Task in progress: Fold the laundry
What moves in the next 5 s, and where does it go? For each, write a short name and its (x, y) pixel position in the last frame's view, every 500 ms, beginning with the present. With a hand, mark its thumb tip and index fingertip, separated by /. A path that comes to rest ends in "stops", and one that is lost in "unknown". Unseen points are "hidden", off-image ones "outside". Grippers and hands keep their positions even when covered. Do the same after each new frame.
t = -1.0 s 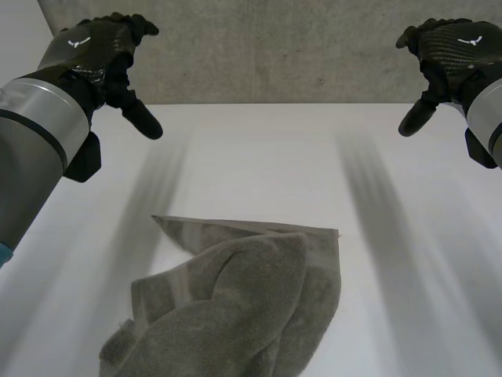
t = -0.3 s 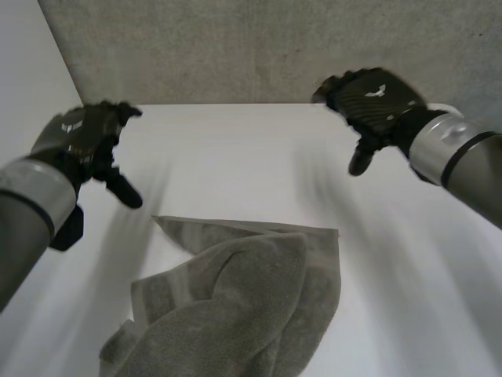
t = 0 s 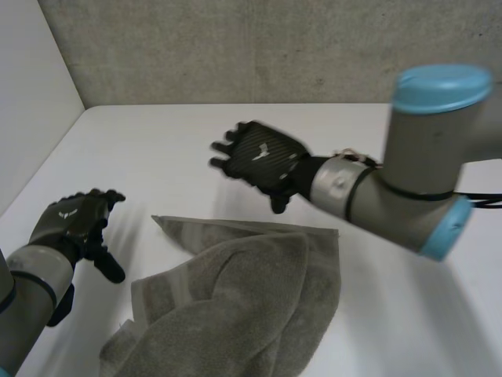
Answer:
gray towel: (229, 308) (229, 308) (231, 307) (247, 286) (255, 287) (286, 192) (317, 97) (288, 159) (281, 196) stops
left robot hand: (120, 279)/(123, 198) (98, 281)/(96, 200) (102, 278)/(100, 196) (146, 253)/(153, 171) (238, 233)/(265, 171) (205, 158)/(225, 111) (172, 82)/(184, 51) (175, 204)/(190, 174) (158, 238)/(177, 198) (155, 257)/(178, 207) (160, 263)/(181, 222)
right robot hand: (278, 210)/(212, 163) (188, 240)/(158, 236) (200, 225)/(184, 218) (357, 164)/(340, 148) (429, 267)/(391, 230) (453, 178)/(426, 147) (477, 89)/(460, 65) (425, 208)/(404, 184) (443, 239)/(422, 212) (452, 239)/(432, 211) (451, 245)/(430, 218)

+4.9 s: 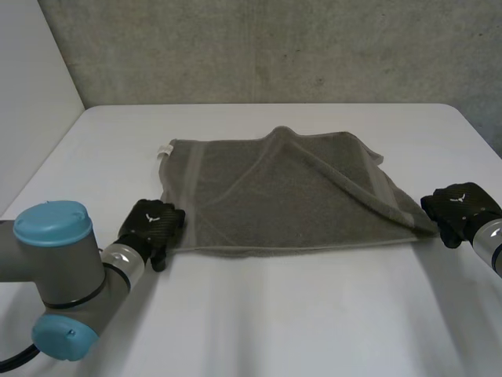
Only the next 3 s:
gray towel: (282, 196) (282, 196) (286, 189) (282, 200) (279, 205) (276, 203) (273, 201)
left robot hand: (159, 267)/(181, 222) (166, 247)/(181, 222) (158, 238)/(173, 214) (135, 237)/(150, 212) (112, 238)/(130, 212) (92, 244)/(111, 215) (71, 249)/(92, 218)
right robot hand: (452, 244)/(431, 217) (446, 250)/(426, 222) (448, 247)/(428, 220) (445, 254)/(422, 229) (451, 252)/(427, 228) (471, 236)/(449, 212) (492, 220)/(471, 196)

